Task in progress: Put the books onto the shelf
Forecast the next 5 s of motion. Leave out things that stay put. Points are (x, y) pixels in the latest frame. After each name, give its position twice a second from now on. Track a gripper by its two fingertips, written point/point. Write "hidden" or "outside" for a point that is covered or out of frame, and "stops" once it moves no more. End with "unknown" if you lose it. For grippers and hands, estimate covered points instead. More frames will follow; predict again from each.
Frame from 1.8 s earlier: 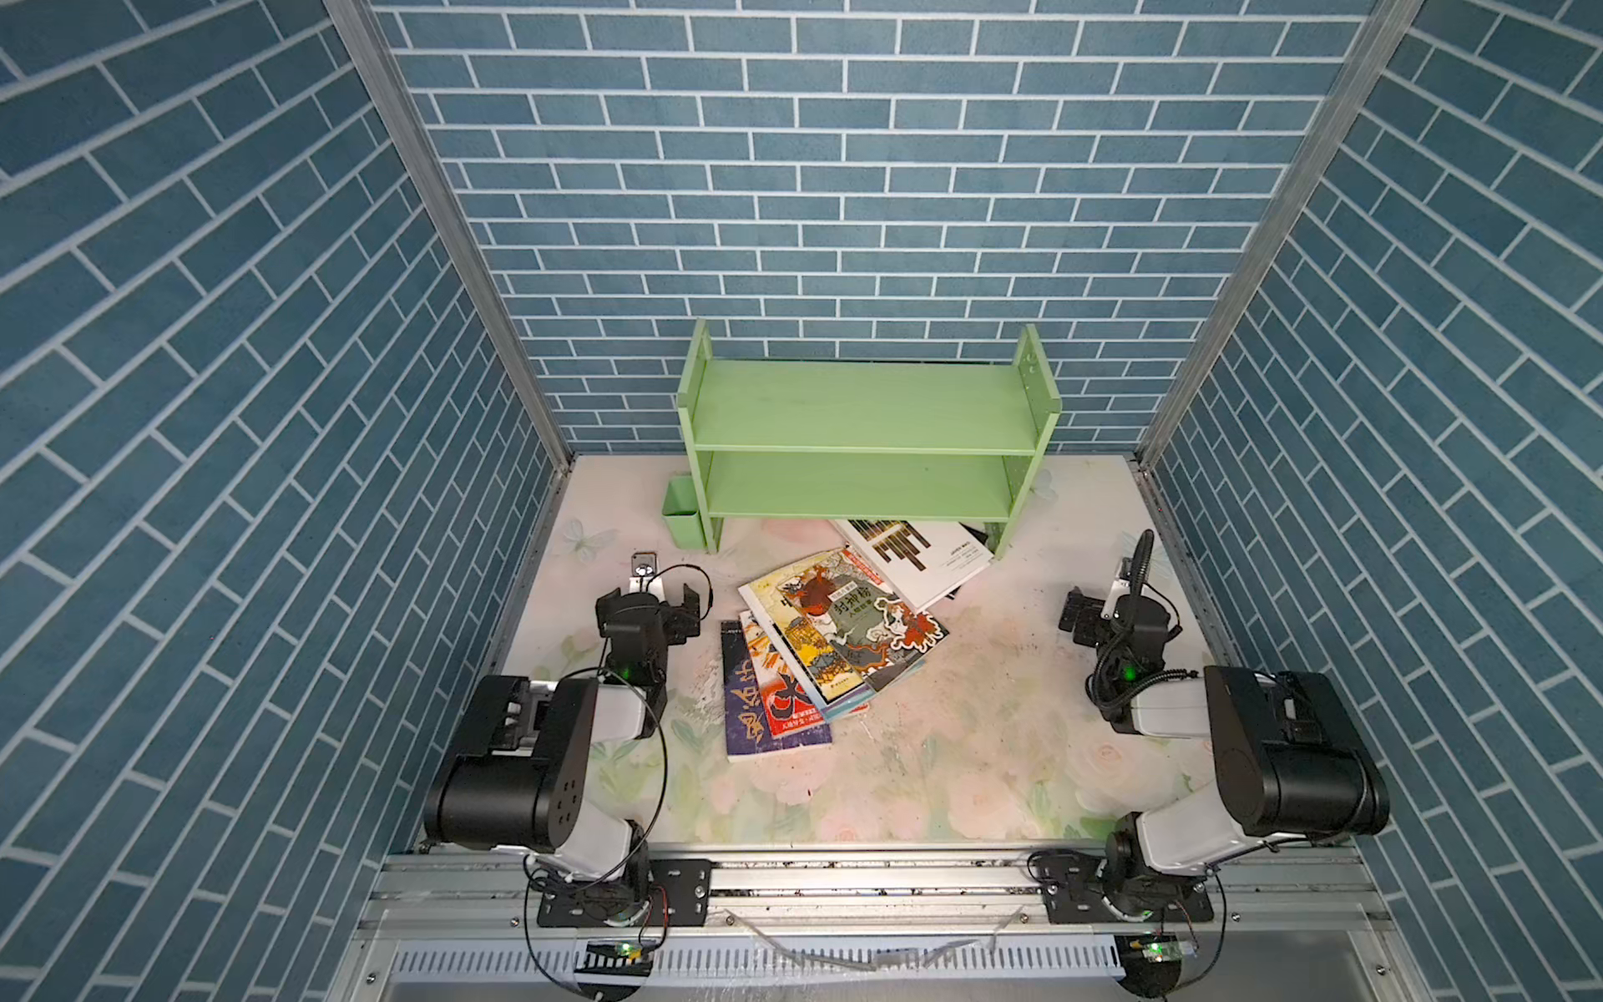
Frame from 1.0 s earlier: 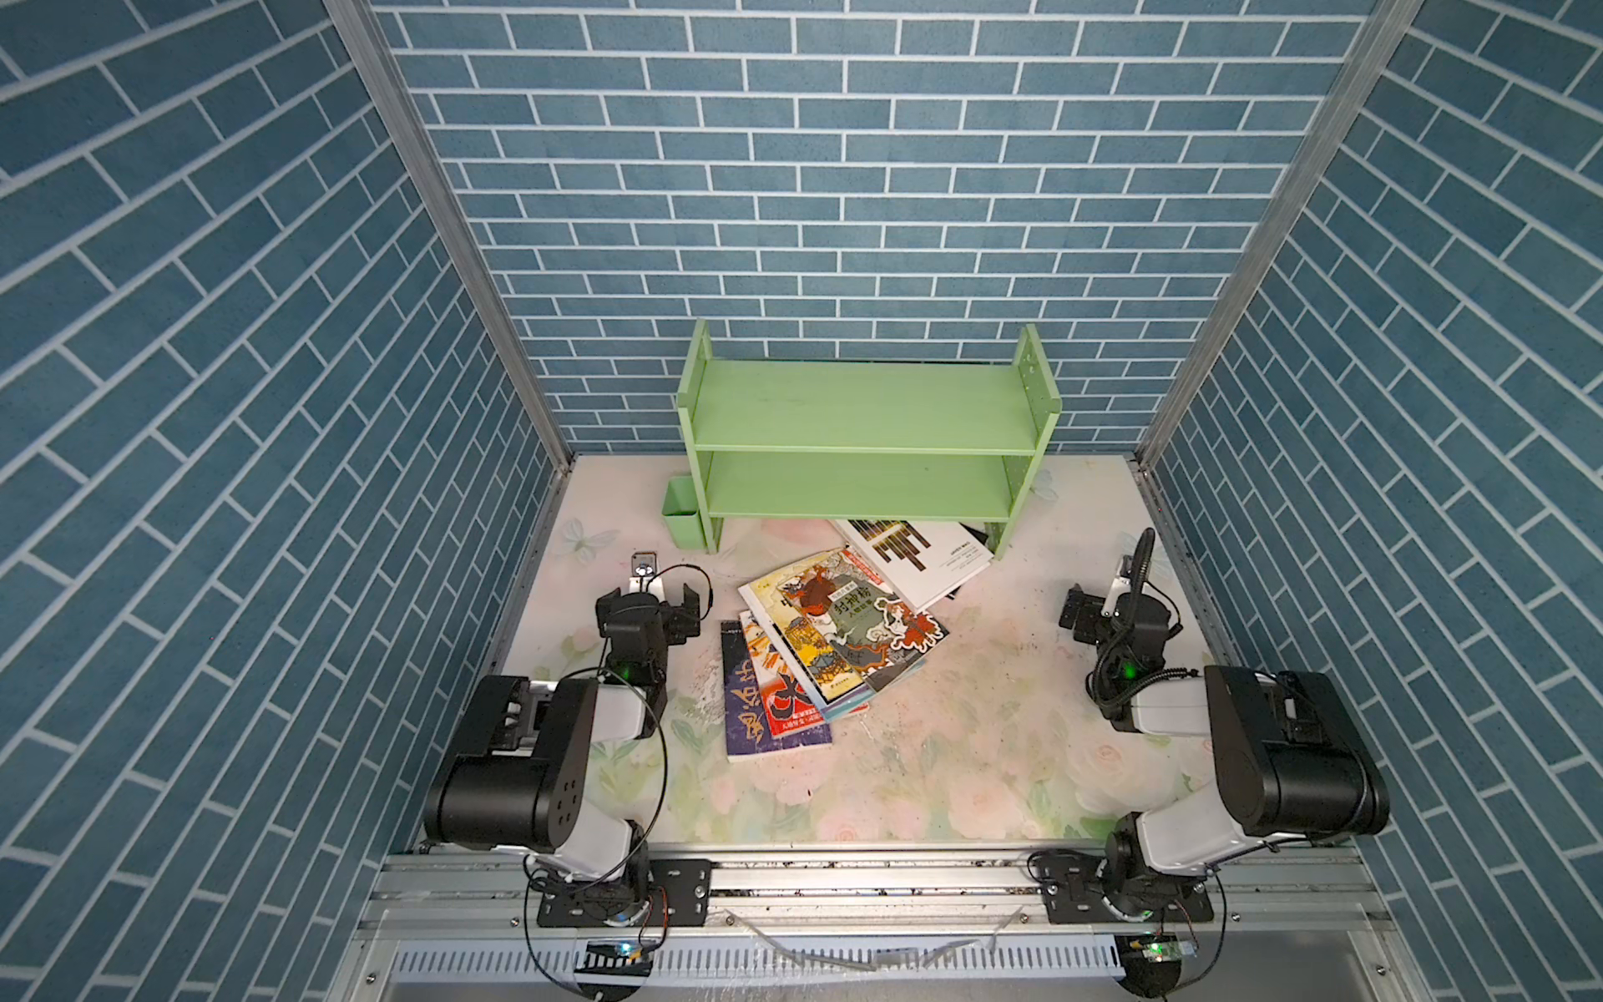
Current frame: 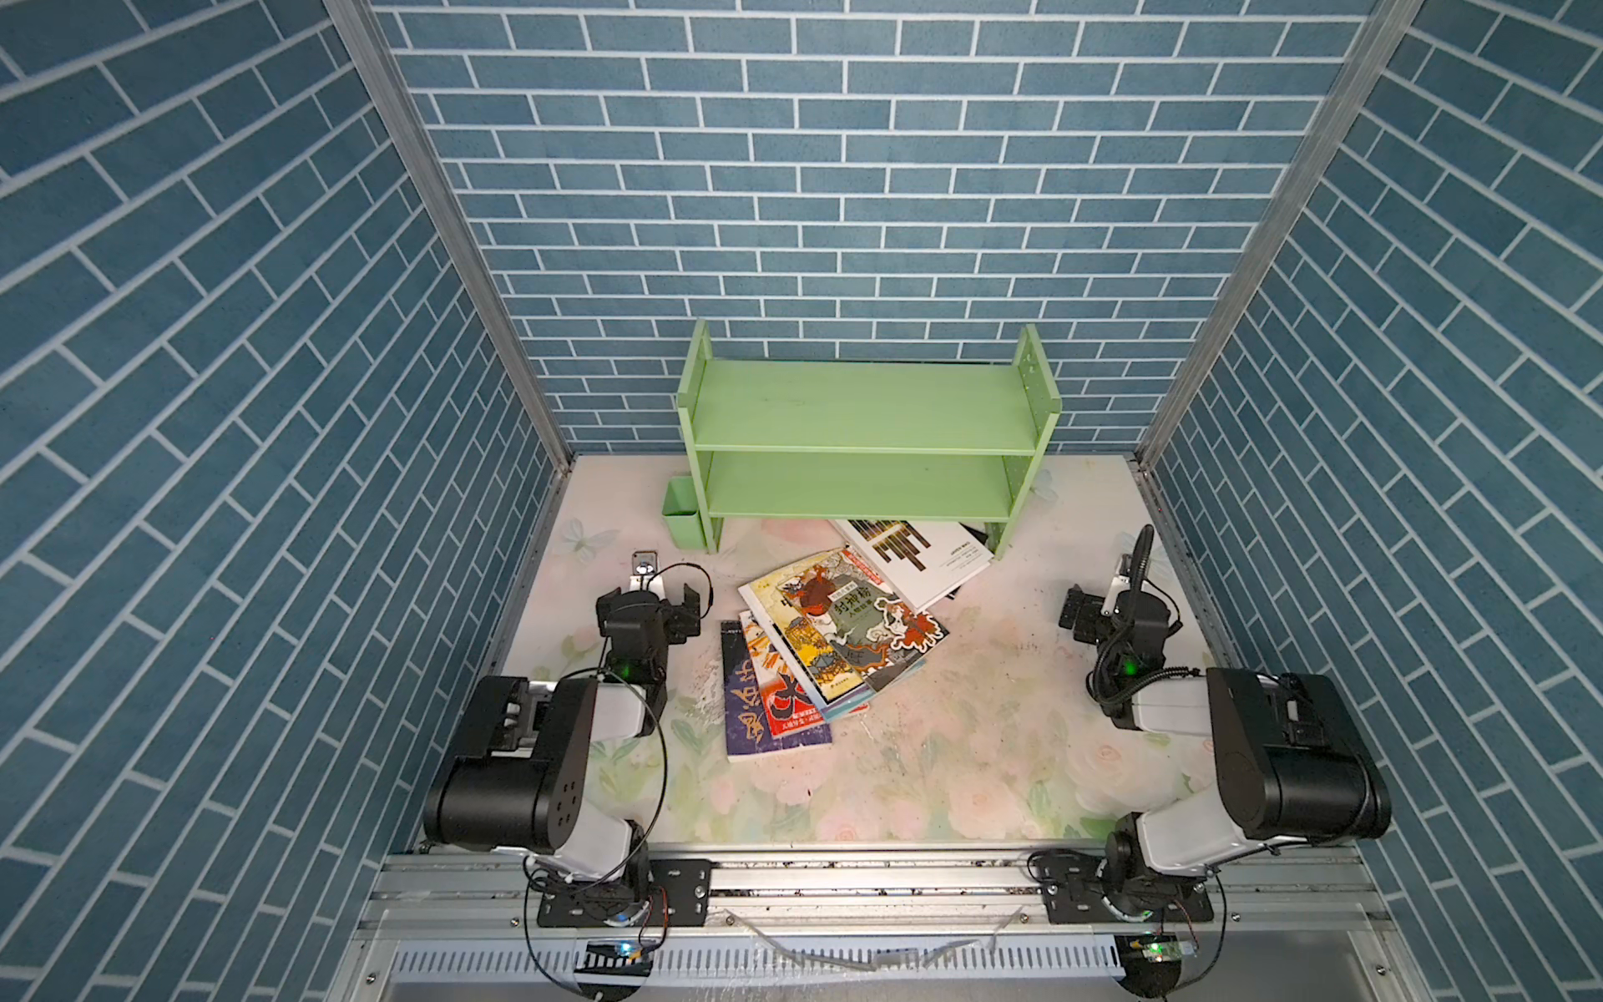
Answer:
robot's left gripper: (623, 590)/(685, 589) (613, 552)/(679, 542) (712, 549)/(766, 518) (779, 522)/(836, 498) (801, 554)/(852, 530) (800, 515)/(864, 515) (787, 573)/(851, 580) (781, 562)/(845, 568) (774, 568)/(839, 570) (769, 578)/(834, 580) (766, 580)/(832, 582)
robot's right gripper: (1078, 589)/(1140, 602) (1100, 520)/(1163, 540) (1021, 483)/(1057, 518) (996, 469)/(1031, 503) (992, 497)/(1030, 534) (976, 553)/(1002, 591) (942, 561)/(953, 588) (946, 576)/(951, 589) (945, 576)/(950, 586) (941, 578)/(945, 586) (942, 573)/(942, 574)

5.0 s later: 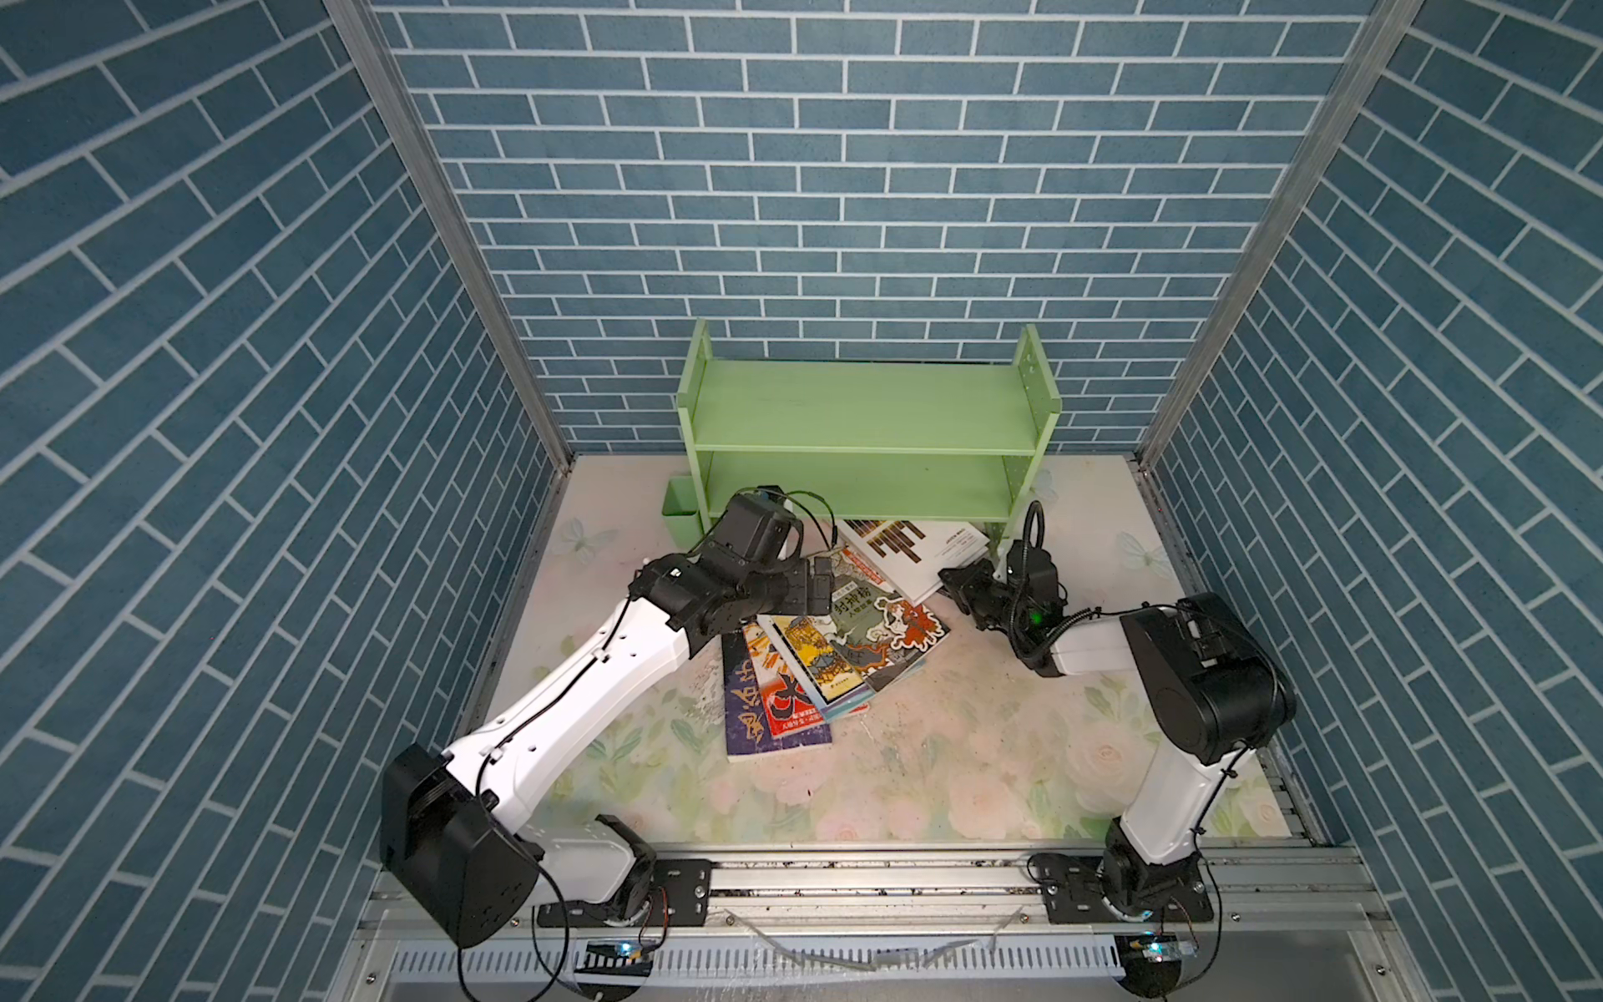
white book with brown bar pattern: (902, 536) (912, 549) (931, 588) (962, 631) (1017, 646) (1047, 659) stops
robot's left gripper: (766, 580)/(832, 582) (764, 586)/(830, 587) (780, 624)/(842, 618) (779, 658)/(832, 630) (774, 647)/(823, 612) (789, 644)/(838, 609) (783, 639)/(832, 603) (755, 677)/(795, 639) (775, 689)/(800, 661) (789, 678)/(803, 662) (800, 671)/(809, 661)
robot's right gripper: (942, 573)/(942, 574) (954, 584)/(954, 584) (965, 634)/(965, 635) (1010, 683)/(1010, 684) (1063, 716)/(1063, 717) (1093, 734)/(1093, 735) (1089, 700)/(1102, 745) (1016, 635)/(1043, 660) (906, 624)/(931, 637) (893, 637)/(917, 652) (884, 626)/(906, 641)

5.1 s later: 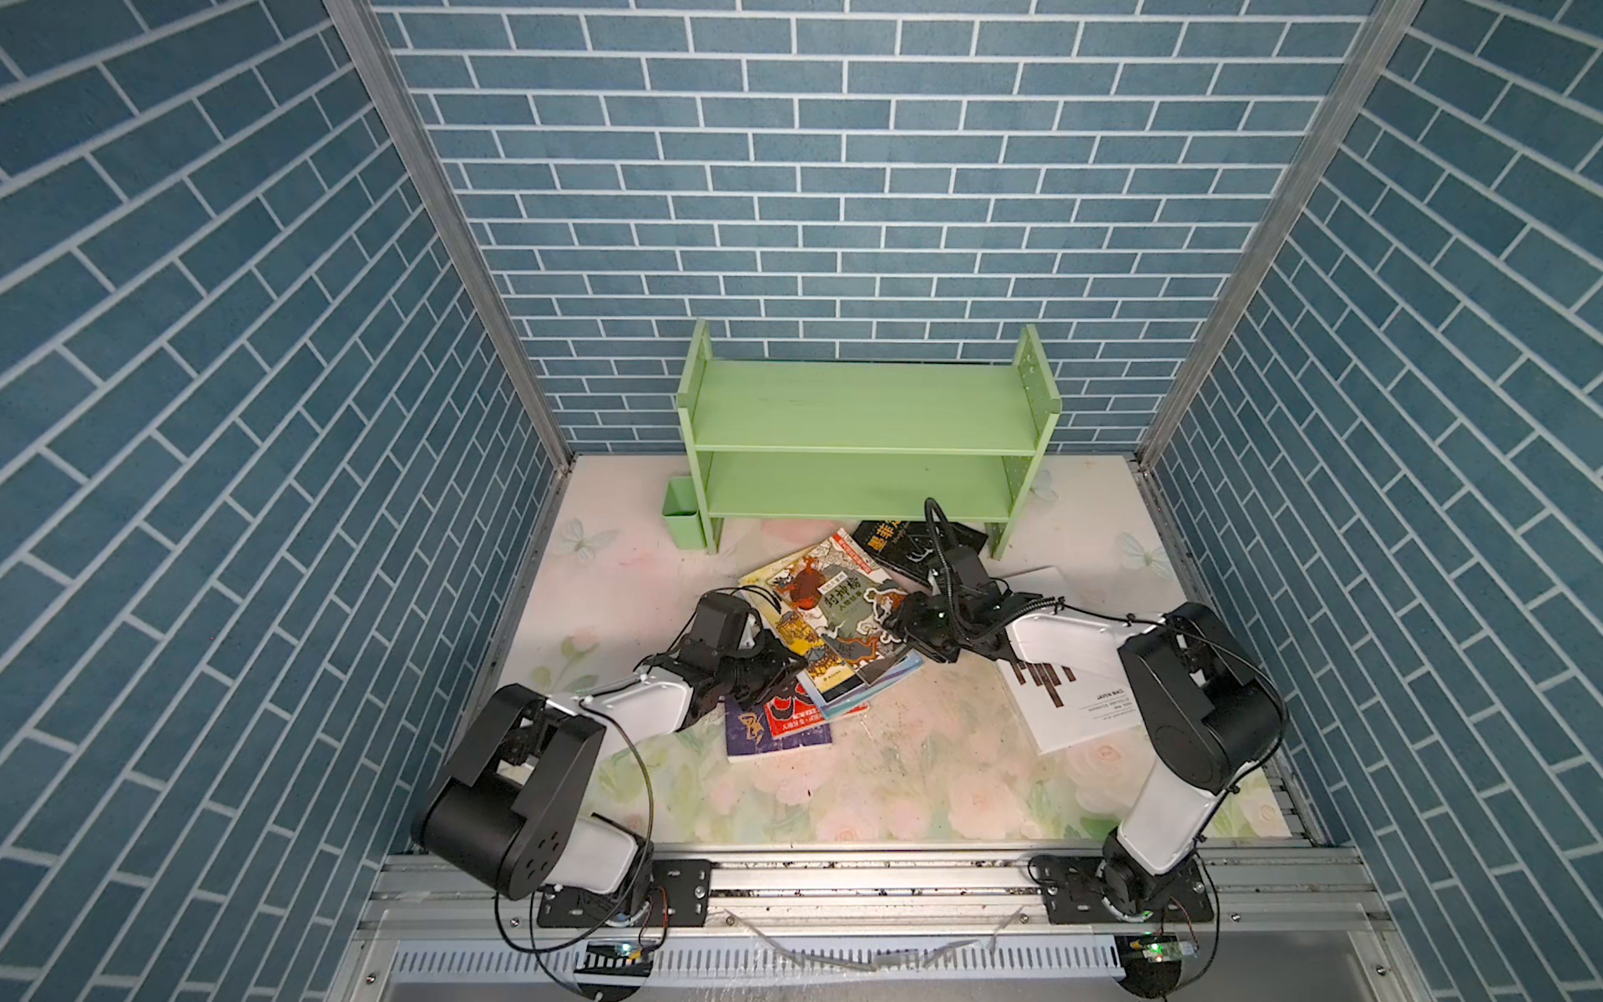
robot's left gripper: (798, 673)/(806, 664) (801, 670)/(804, 667) (783, 658)/(787, 655) (773, 702)/(777, 698) (774, 697)/(785, 686) (774, 698)/(785, 688) (777, 703)/(782, 697) (779, 703)/(788, 694) (778, 701)/(793, 687) (784, 711)/(797, 698) (805, 711)/(816, 702)

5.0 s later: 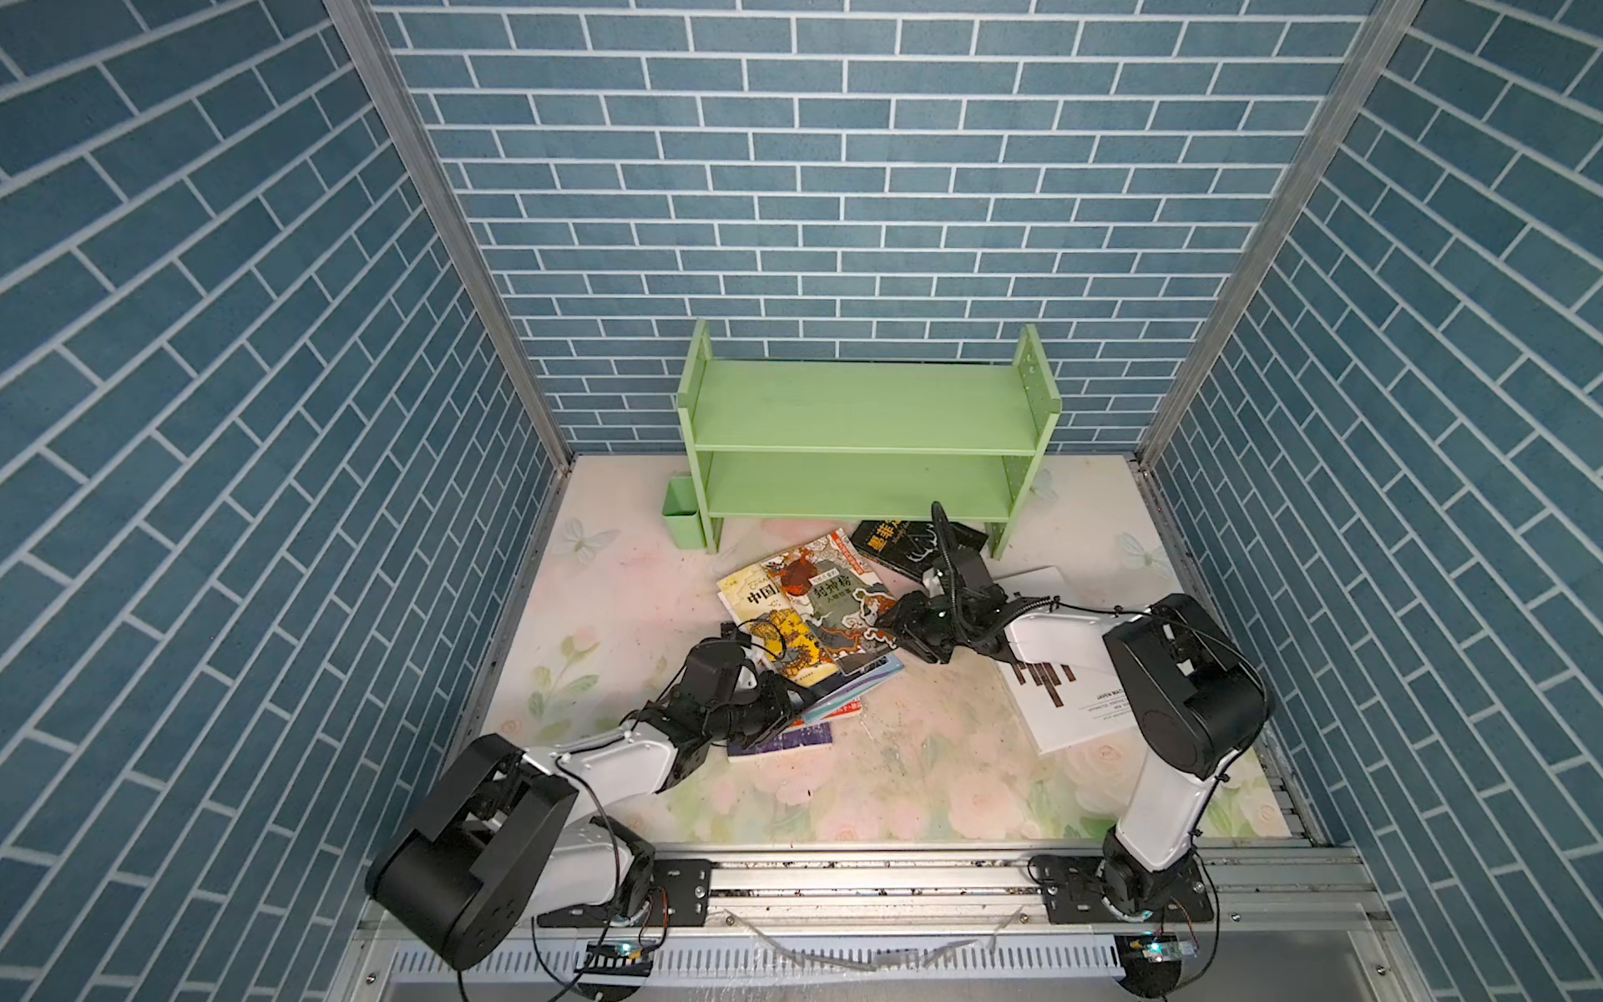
blue and white swirl magazine: (809, 636) (802, 636) (766, 625) (660, 571) (719, 496) (760, 451) (792, 422) (811, 410) (815, 419) (822, 427) (835, 434)
robot's left gripper: (805, 711)/(816, 702) (797, 711)/(799, 709) (757, 686)/(759, 684) (692, 647)/(695, 645) (769, 564)/(772, 562) (835, 373)/(837, 371) (836, 429)/(837, 427) (823, 471)/(824, 468) (827, 479)/(828, 476) (830, 515)/(844, 483) (786, 511)/(802, 467)
robot's right gripper: (878, 628)/(896, 644) (878, 628)/(896, 644) (890, 637)/(911, 654) (916, 604)/(937, 621) (936, 585)/(953, 610) (936, 496)/(937, 525) (934, 494)/(935, 523) (909, 460)/(912, 490) (870, 454)/(874, 478) (862, 467)/(862, 469) (898, 469)/(899, 470)

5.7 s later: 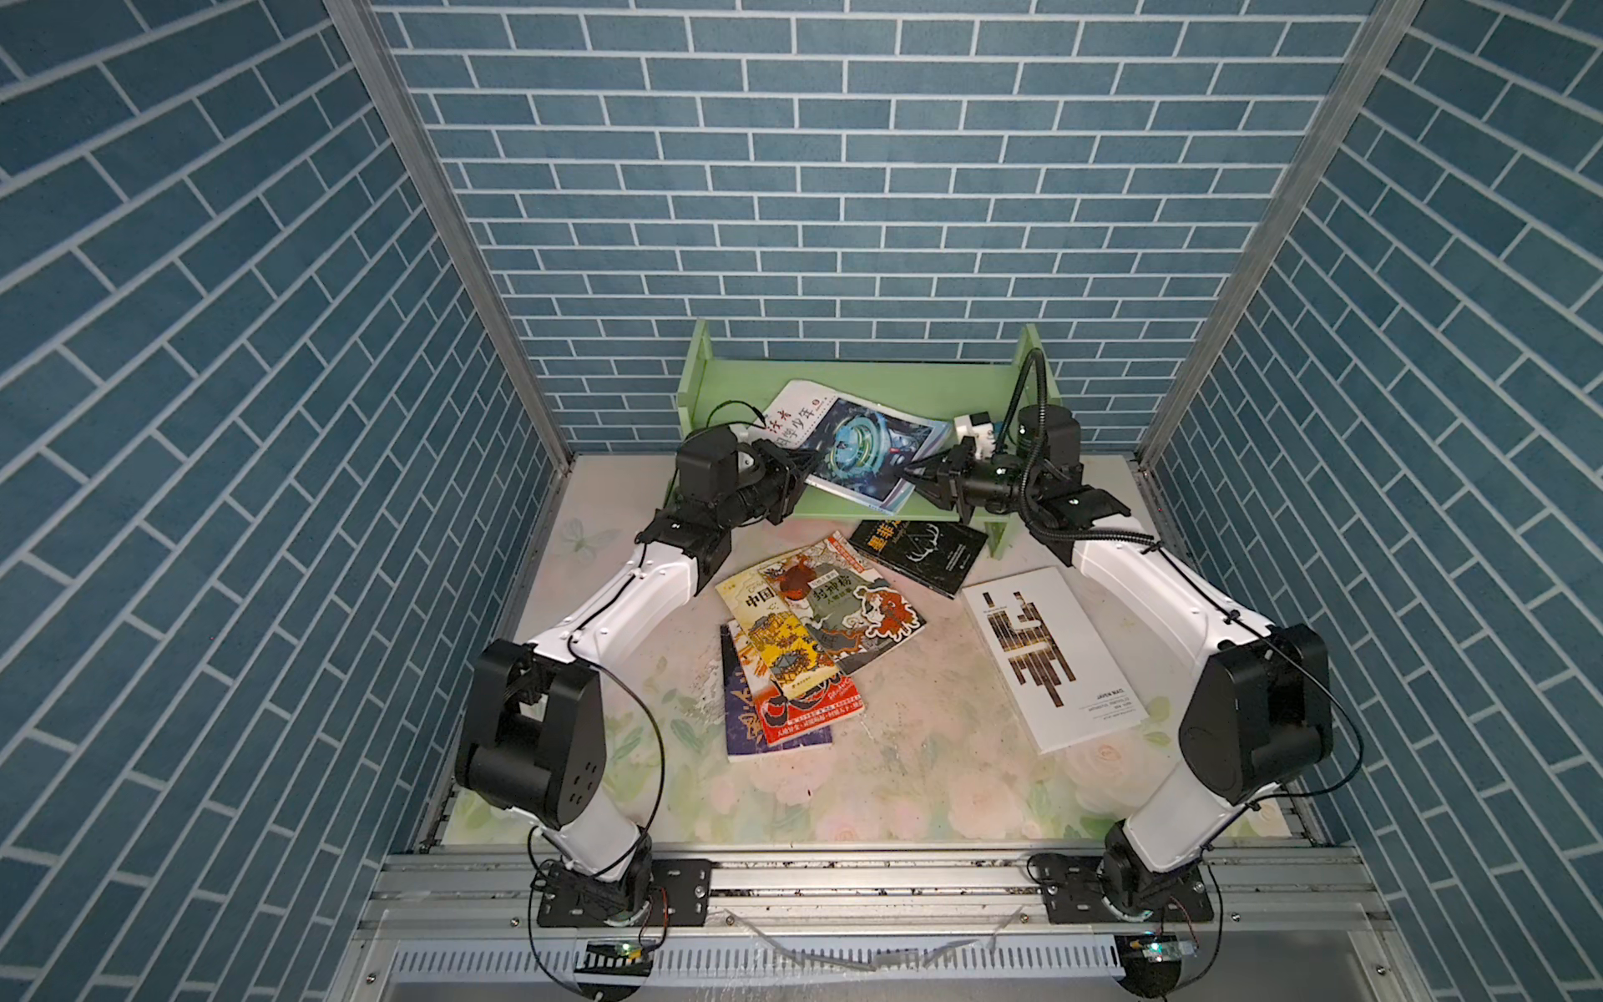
blue and white swirl magazine: (852, 443) (827, 417) (802, 391) (792, 395) (787, 406) stops
robot's left gripper: (816, 460)/(817, 453) (802, 435)/(802, 432) (781, 398)/(782, 395) (784, 426)/(785, 423) (776, 431)/(776, 422) (771, 442)/(772, 395) (756, 495)/(766, 435) (702, 510)/(723, 448) (666, 564)/(722, 531) (690, 557)/(736, 518) (691, 520)/(733, 477)
robot's right gripper: (897, 470)/(898, 472) (893, 435)/(895, 446) (890, 426)/(893, 444) (884, 412)/(890, 430) (877, 440)/(886, 457) (868, 440)/(876, 455) (863, 443)/(870, 456) (861, 444)/(868, 458) (863, 447)/(867, 453) (862, 440)/(863, 442) (861, 434)/(862, 436)

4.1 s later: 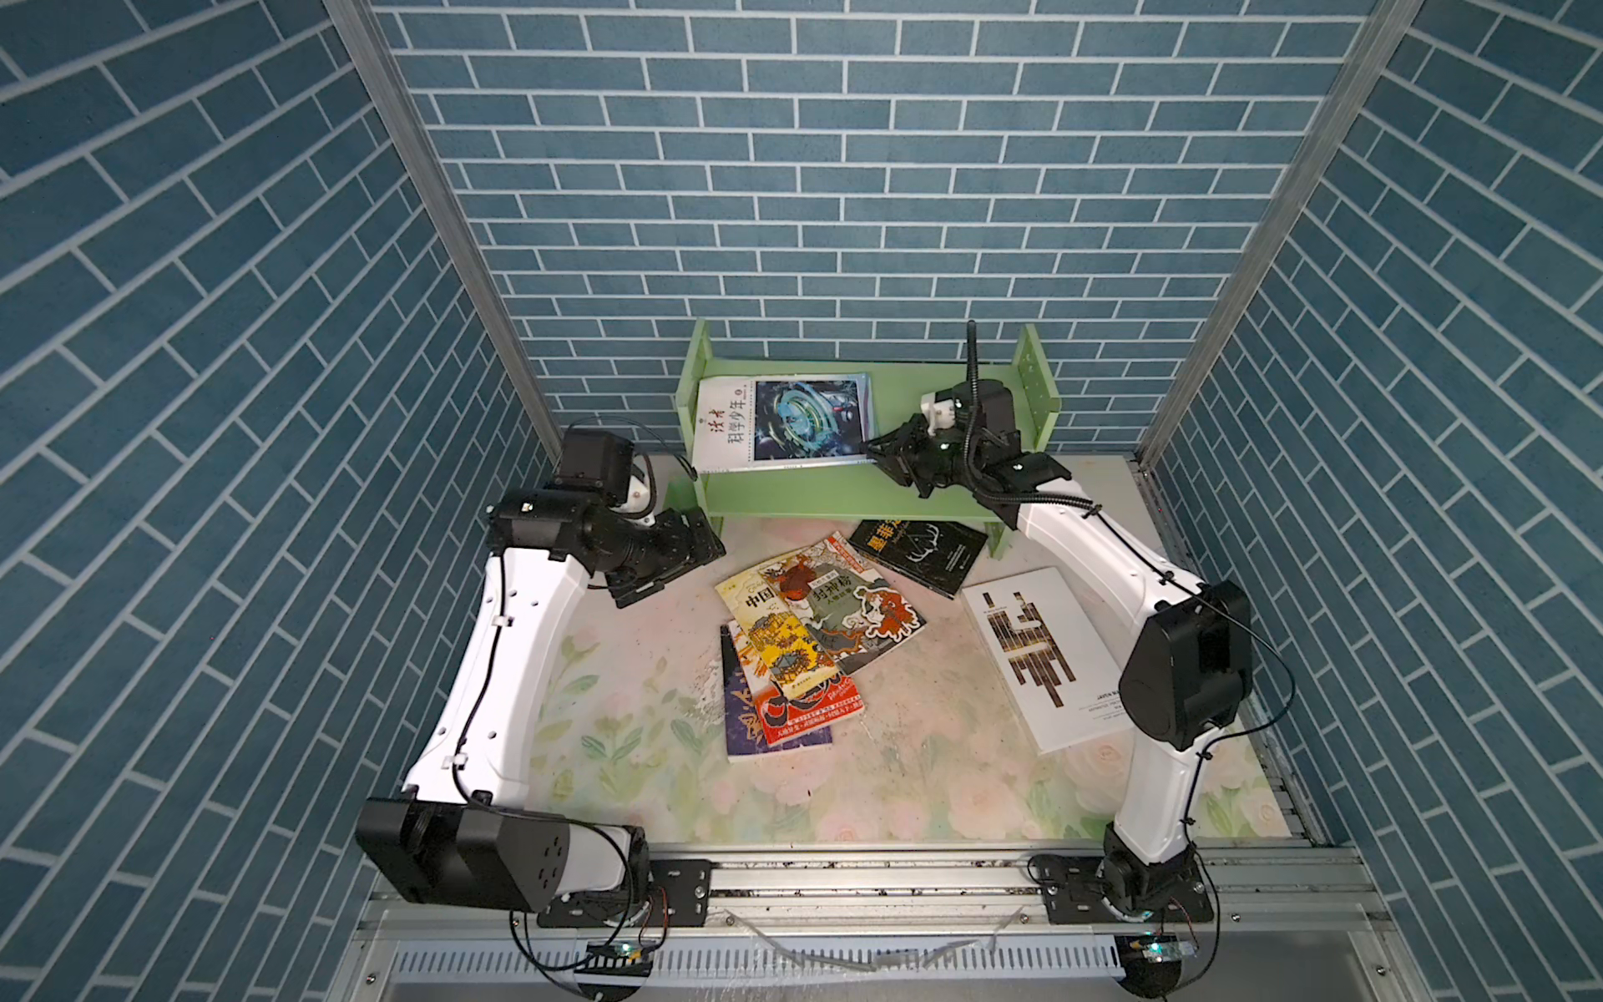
robot's left gripper: (666, 581)/(724, 550) (693, 547)/(736, 507) (691, 520)/(732, 477) (692, 506)/(730, 461) (695, 508)/(730, 462) (690, 515)/(726, 467) (662, 546)/(701, 494) (722, 650)/(757, 603) (781, 656)/(810, 623) (802, 630)/(827, 609) (824, 617)/(826, 616)
robot's right gripper: (862, 447)/(865, 452) (862, 439)/(863, 441) (862, 435)/(862, 437) (861, 433)/(862, 436) (859, 427)/(862, 437) (864, 425)/(878, 452) (887, 465)/(909, 490) (921, 589)/(948, 604) (891, 619)/(916, 634) (875, 622)/(896, 639) (876, 622)/(897, 639)

